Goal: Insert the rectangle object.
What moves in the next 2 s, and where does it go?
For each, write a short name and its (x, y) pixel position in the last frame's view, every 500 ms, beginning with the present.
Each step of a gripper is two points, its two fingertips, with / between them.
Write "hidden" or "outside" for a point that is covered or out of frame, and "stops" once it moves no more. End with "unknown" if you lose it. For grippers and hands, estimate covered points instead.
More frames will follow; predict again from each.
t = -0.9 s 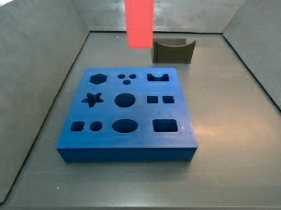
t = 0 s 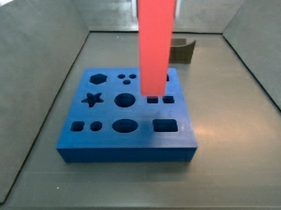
red rectangular block: (155, 47) (171, 80) (174, 86) (174, 103) (172, 115)
robot gripper: (136, 18)/(176, 18) (155, 62)/(194, 62) (157, 68)/(196, 69) (160, 85)/(196, 86) (158, 97)/(192, 98)

